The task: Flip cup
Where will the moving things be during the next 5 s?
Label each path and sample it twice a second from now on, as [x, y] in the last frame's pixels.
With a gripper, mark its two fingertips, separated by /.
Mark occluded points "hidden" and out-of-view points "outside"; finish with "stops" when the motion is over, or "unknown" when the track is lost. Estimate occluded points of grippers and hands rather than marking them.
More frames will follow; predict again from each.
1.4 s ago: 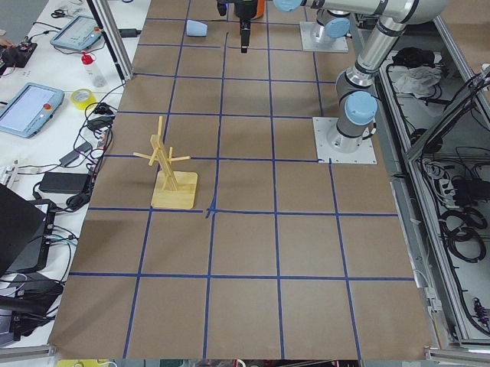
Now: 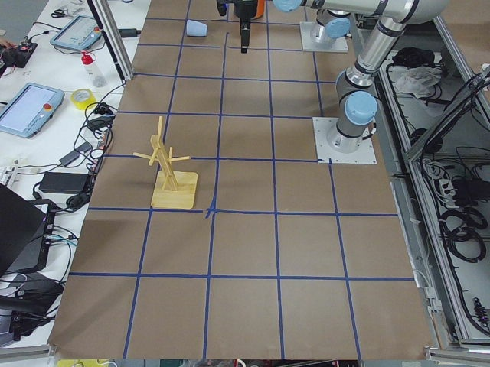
robot's right gripper: outside outside outside outside outside [211, 2]/outside [203, 17]/[205, 7] [198, 26]/[200, 16] [197, 33]/[199, 24] [197, 38]/[199, 28] [196, 40]/[199, 31]

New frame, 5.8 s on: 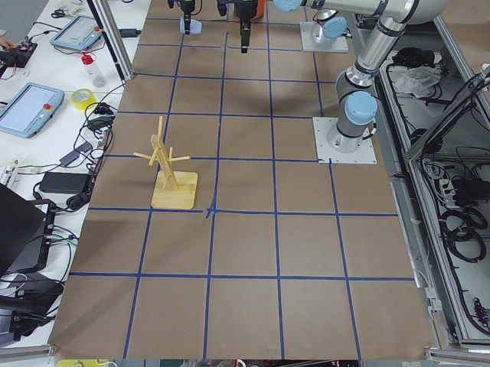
light blue cup: [191, 26] [193, 45] [195, 63] [206, 78] [214, 90] [217, 92] [218, 94] [218, 96] [217, 96] [215, 95] [213, 95]
robot's right gripper: [190, 38]/[190, 29] [194, 55]/[189, 46] [205, 75]/[196, 66] [217, 90]/[204, 84] [225, 96]/[211, 93] [227, 98]/[212, 96] [228, 99]/[213, 98] [227, 101]/[213, 99] [226, 100]/[211, 98] [226, 98]/[209, 96] [218, 84]/[200, 80]

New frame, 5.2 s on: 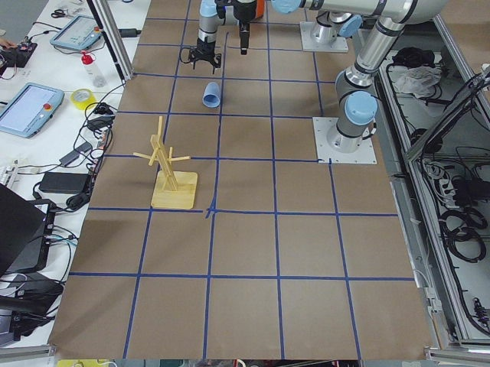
light blue cup: [212, 95] [214, 95] [217, 96] hidden hidden hidden hidden [194, 97] [189, 109] [184, 122] [182, 125]
robot's left gripper: [244, 55]/[243, 40] [234, 69]/[233, 52] [220, 89]/[218, 69] [212, 98]/[211, 79] [218, 98]/[217, 79] [217, 91]/[216, 80] [212, 79]/[211, 77] [194, 88]/[194, 87] [187, 115]/[187, 114] [186, 117]/[187, 116] [183, 117]/[186, 107]
robot's right gripper: [215, 76]/[198, 72] [207, 42]/[192, 37] [213, 1]/outside outside outside outside stops

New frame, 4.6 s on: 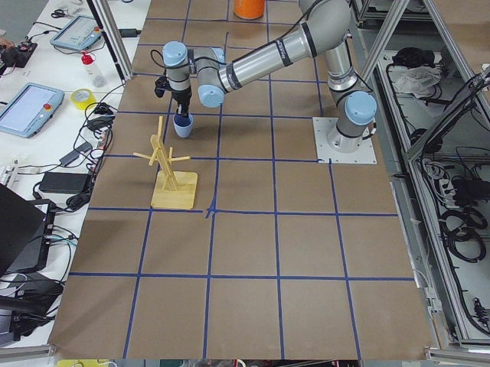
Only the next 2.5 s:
robot's left gripper: [186, 117]/[186, 116] [183, 112]/[187, 101] [204, 84]/[210, 69] [231, 67]/[235, 52] [229, 58]/[232, 43] [227, 48]/[229, 34]

